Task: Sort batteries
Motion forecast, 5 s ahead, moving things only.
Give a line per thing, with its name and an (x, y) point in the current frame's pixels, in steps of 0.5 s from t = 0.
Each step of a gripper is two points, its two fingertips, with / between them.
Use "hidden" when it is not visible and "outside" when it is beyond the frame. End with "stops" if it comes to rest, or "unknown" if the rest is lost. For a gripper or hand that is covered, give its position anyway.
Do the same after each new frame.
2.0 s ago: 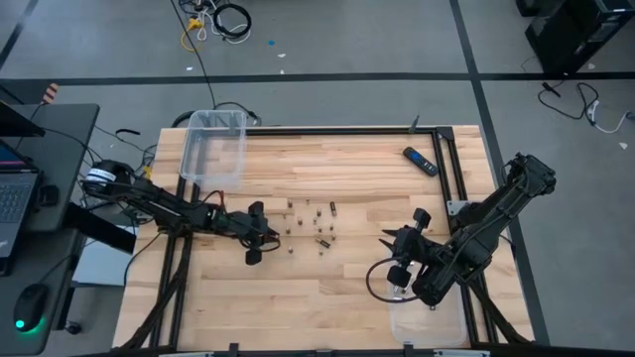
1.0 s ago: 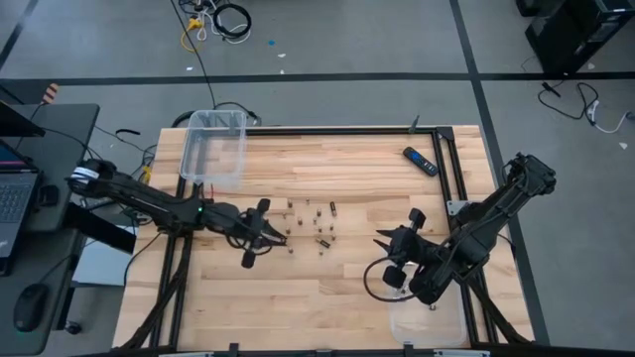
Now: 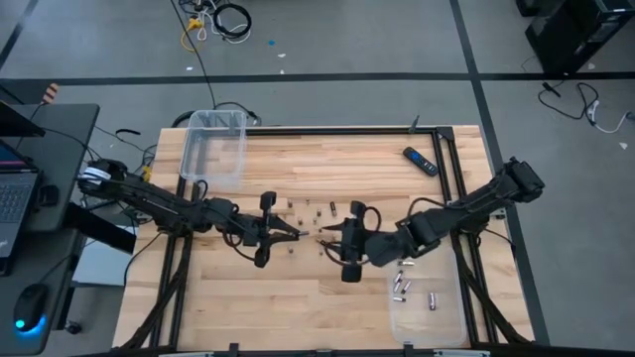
silver battery: (303, 234) (303, 234) (303, 227) (303, 224) (302, 225) (302, 226) (302, 227) (331, 232) hidden hidden hidden
robot's left gripper: (299, 233)/(298, 237) (298, 233)/(297, 237) (297, 225)/(297, 229) (297, 222)/(297, 227) (296, 223)/(296, 228) (296, 224)/(296, 228) (298, 218)/(298, 228) (302, 211)/(303, 223) (298, 196)/(302, 207) (295, 194)/(298, 205) (292, 198)/(294, 209)
robot's right gripper: (322, 243)/(324, 230) (310, 241)/(311, 226) (306, 238)/(306, 222) (303, 232)/(303, 218) (303, 233)/(303, 223) (302, 231)/(302, 224) (302, 228)/(302, 225) (330, 228)/(330, 225) (394, 269)/(395, 266) (427, 286)/(429, 283) (425, 288)/(428, 283)

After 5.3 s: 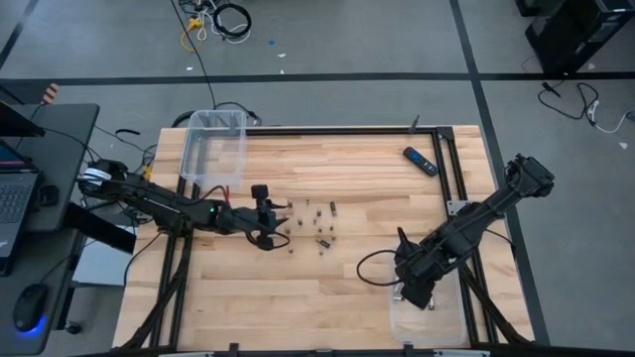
robot's right gripper: (421, 287)/(424, 282) (410, 278)/(413, 273) (408, 276)/(411, 270) (407, 274)/(409, 269) (405, 274)/(408, 269) (404, 273)/(407, 267) (403, 272)/(406, 266) (403, 272)/(406, 266) (402, 270)/(405, 265) (392, 262)/(394, 256) (357, 249)/(358, 242)

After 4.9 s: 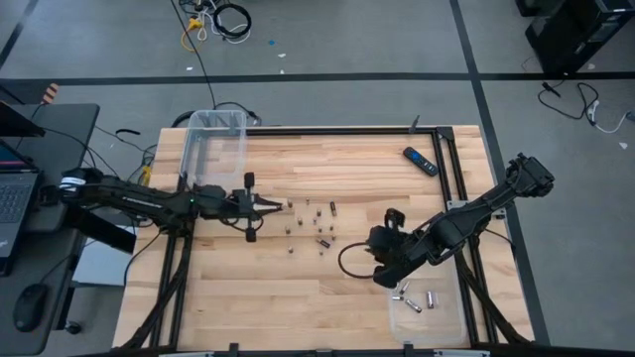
silver battery: (282, 207) (286, 214) (294, 219) (294, 220) (295, 219) (322, 207) (349, 195) (371, 185) hidden hidden (412, 298)
robot's left gripper: (282, 206)/(282, 208) (281, 212)/(281, 214) (292, 217)/(291, 220) (291, 218)/(291, 220) (291, 217)/(291, 220) (296, 210)/(295, 221) (291, 188)/(294, 200) (289, 185)/(292, 198) (290, 187)/(293, 199) (291, 188)/(294, 201) (297, 201)/(298, 213)
robot's right gripper: (366, 250)/(367, 244) (328, 236)/(329, 229) (298, 230)/(300, 224) (296, 220)/(298, 215) (295, 217)/(296, 215) (310, 211)/(310, 210) (356, 215)/(358, 213) (375, 186)/(376, 184) (396, 259)/(396, 259) (419, 286)/(423, 278) (373, 247)/(376, 238)

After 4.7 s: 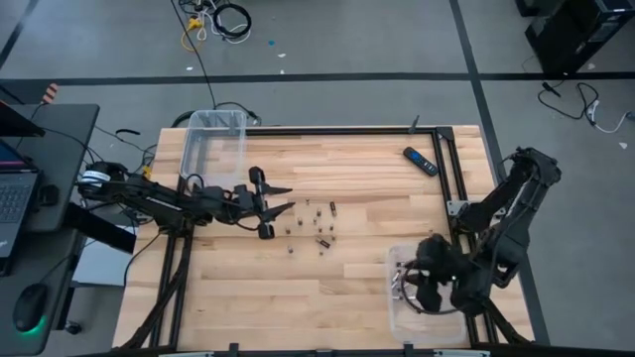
robot's left gripper: (293, 190)/(295, 202) (297, 207)/(297, 219) (271, 177)/(275, 188) (255, 176)/(259, 186) stops
robot's right gripper: (401, 278)/(404, 268) (353, 233)/(356, 223) (326, 206)/(328, 198) (311, 208)/(313, 199) (304, 214)/(304, 205) (313, 222)/(313, 213) stops

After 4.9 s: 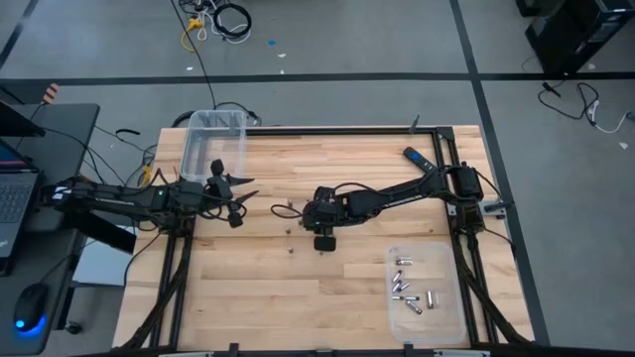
robot's right gripper: (312, 225)/(312, 216) (313, 225)/(313, 217) (314, 225)/(314, 219) (313, 226)/(314, 219) (313, 226)/(314, 219) (313, 228)/(313, 221) (315, 229)/(316, 222) (321, 234)/(321, 227) stops

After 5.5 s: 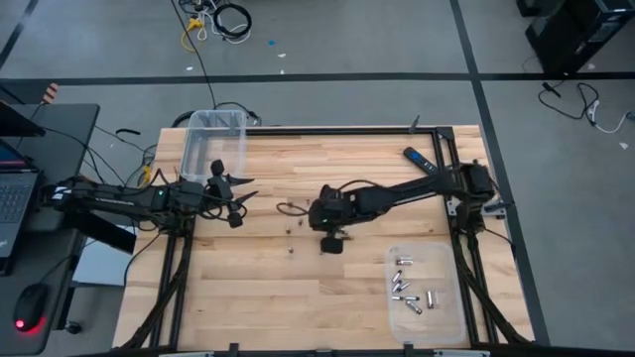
robot's left gripper: (254, 180)/(258, 191) (254, 180)/(258, 190) (255, 178)/(259, 189) (255, 178)/(259, 189) (255, 179)/(259, 189) (257, 181)/(261, 191) (259, 177)/(263, 187) (262, 180)/(265, 190) (264, 182)/(267, 192) stops
robot's right gripper: (318, 226)/(318, 225) (380, 247)/(381, 247) (410, 269)/(411, 266) (399, 259)/(401, 253) (353, 229)/(355, 222) (325, 241)/(326, 233) (328, 256)/(328, 247) (323, 256)/(322, 245) stops

